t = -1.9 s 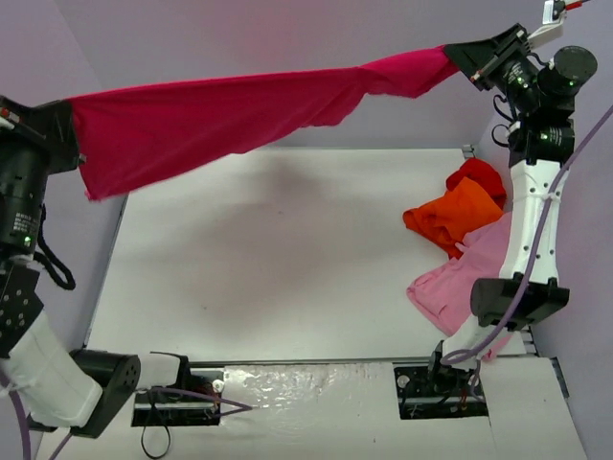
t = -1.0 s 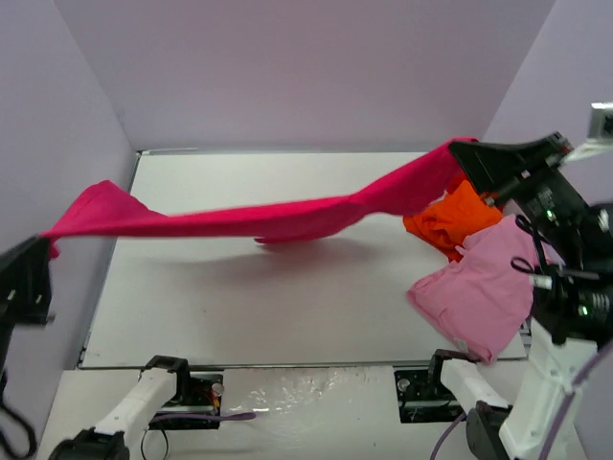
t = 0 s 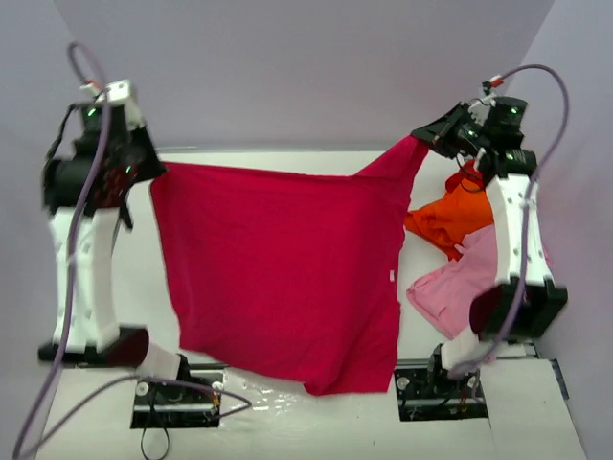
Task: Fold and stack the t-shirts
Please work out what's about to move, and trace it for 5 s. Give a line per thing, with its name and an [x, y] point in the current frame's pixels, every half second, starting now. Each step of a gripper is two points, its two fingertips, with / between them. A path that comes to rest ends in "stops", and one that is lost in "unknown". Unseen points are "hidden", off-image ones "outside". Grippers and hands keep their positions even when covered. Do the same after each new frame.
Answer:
crimson t-shirt: [290, 268] [297, 171] [267, 146] [270, 172] [264, 196] [288, 251] [292, 322] [289, 283] [289, 251] [288, 242] [288, 244]
robot's left gripper: [158, 164]/[158, 164] [204, 118]/[204, 118] [168, 73]/[168, 73] [189, 174]/[189, 174] [164, 176]/[164, 176] [88, 231]/[88, 231] [90, 248]/[90, 248] [149, 193]/[149, 193] [180, 175]/[180, 175] [191, 173]/[191, 173] [183, 173]/[198, 169]
robot's right gripper: [414, 131]/[414, 131] [398, 69]/[398, 69] [408, 77]/[408, 77] [396, 140]/[396, 140] [418, 138]/[418, 138] [466, 163]/[466, 163] [476, 185]/[476, 185] [428, 156]/[428, 156] [389, 131]/[389, 131] [356, 150]/[356, 150] [345, 126]/[351, 130]

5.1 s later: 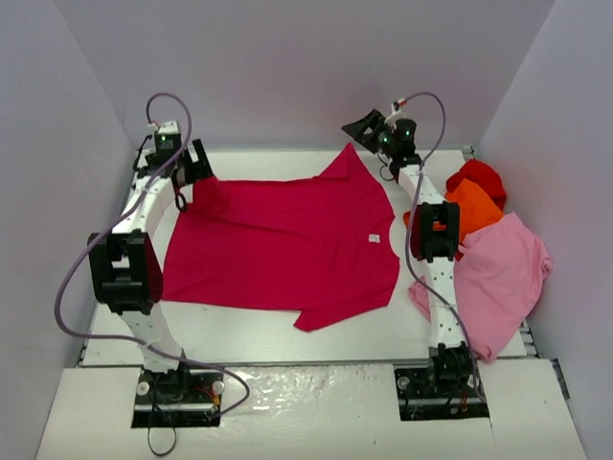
crimson t-shirt: [288, 244] [288, 244] [288, 244] [288, 244] [288, 244] [288, 244] [288, 244] [288, 244] [290, 254] [289, 270] [286, 275]
robot's left gripper: [176, 181]/[205, 171] [218, 166]/[218, 166] [256, 222]/[256, 222] [280, 234]/[280, 234] [281, 246]/[281, 246] [281, 248]/[281, 248] [277, 219]/[277, 219] [265, 237]/[265, 237] [265, 257]/[265, 257] [254, 279]/[254, 279] [239, 279]/[268, 274]
robot's right gripper: [342, 127]/[353, 134] [345, 145]/[345, 145] [339, 177]/[339, 177] [336, 175]/[336, 175] [327, 176]/[327, 176] [329, 190]/[329, 190] [342, 204]/[342, 204] [347, 223]/[347, 223] [356, 252]/[356, 252] [365, 265]/[365, 265] [338, 199]/[338, 199]

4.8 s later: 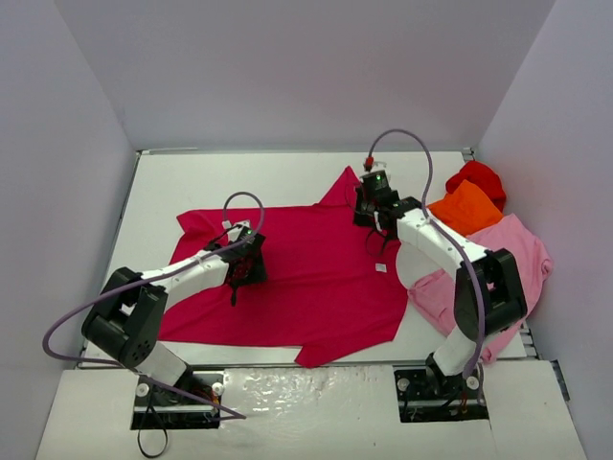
crimson t-shirt: [285, 276] [286, 274] [286, 273] [287, 271] [291, 267] stops
robot's left gripper: [247, 280]/[258, 277] [234, 269]/[265, 263] [227, 267]/[258, 260] [241, 271]/[270, 266] [242, 270]/[271, 265] [242, 270]/[272, 265] [242, 272]/[271, 267] [241, 275]/[270, 270] stops
robot's right gripper: [356, 218]/[356, 218] [337, 207]/[337, 207] [347, 200]/[347, 200] [350, 200]/[369, 203] [361, 191]/[377, 198] [354, 192]/[367, 200] [370, 191]/[386, 198] [352, 177]/[366, 185] [348, 183]/[361, 191] [349, 188]/[362, 196] [352, 190]/[364, 198]

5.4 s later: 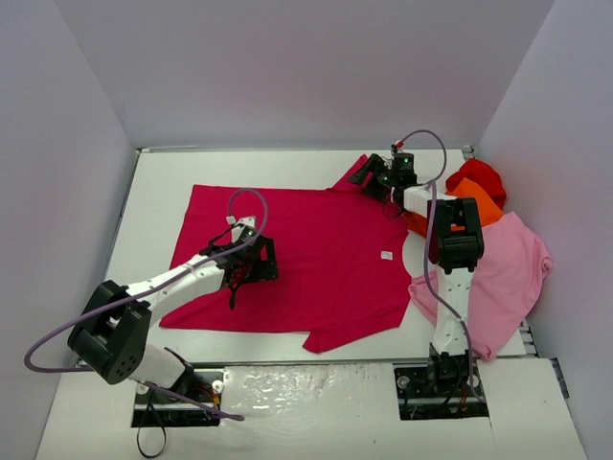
robot's left gripper: [241, 278]/[270, 274] [241, 278]/[270, 274] [243, 278]/[272, 275] [245, 277]/[273, 274] [245, 278]/[273, 275] [245, 279]/[274, 276] [246, 279]/[274, 276] [246, 279]/[274, 276] [249, 279]/[275, 277] [242, 283]/[272, 280] [247, 243]/[247, 243]
robot's right gripper: [349, 180]/[361, 188] [330, 148]/[334, 158] [316, 156]/[319, 164] [357, 148]/[363, 154] [347, 178]/[358, 188] [348, 176]/[357, 185] [350, 181]/[352, 183] [347, 180]/[347, 180] [299, 117]/[306, 122] [326, 169]/[339, 177] [369, 155]/[369, 155]

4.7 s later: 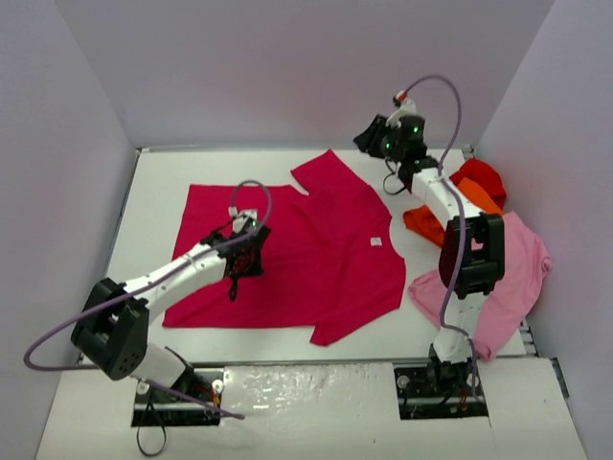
robot's left gripper: [248, 271]/[253, 271] [244, 242]/[244, 242] [236, 249]/[244, 249] [228, 259]/[237, 259] [222, 264]/[234, 262] [221, 261]/[235, 260] [224, 264]/[239, 262] [231, 267]/[245, 266] stops
robot's right gripper: [354, 140]/[360, 141] [369, 194]/[369, 194] [370, 210]/[370, 210] [388, 208]/[388, 208] [372, 191]/[396, 198] [342, 295]/[360, 294] [377, 314]/[395, 320] [366, 309]/[384, 315] [354, 319]/[370, 327] [360, 320]/[376, 328] [368, 302]/[368, 302]

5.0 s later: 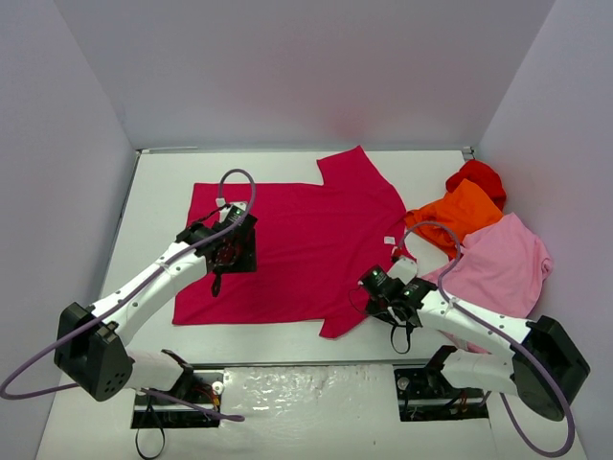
crimson t-shirt: [300, 248] [285, 241] [285, 241] [285, 241] [285, 241] [285, 241] [286, 242] [287, 242] [288, 242] [291, 245] [297, 249]
robot's left gripper: [231, 268]/[246, 268] [230, 275]/[245, 275] [229, 278]/[244, 277] [231, 278]/[246, 277] [231, 278]/[245, 277] [231, 278]/[245, 277] [231, 279]/[246, 279] [231, 280]/[246, 279] [232, 279]/[246, 279] stops
robot's right gripper: [371, 309]/[371, 309] [329, 250]/[333, 250] [326, 248]/[352, 250] [343, 288]/[366, 290] [336, 277]/[350, 277] [341, 274]/[341, 274] [348, 281]/[349, 281] [347, 290]/[357, 291] [344, 291]/[344, 291] [358, 289]/[358, 289] [388, 314]/[388, 314]

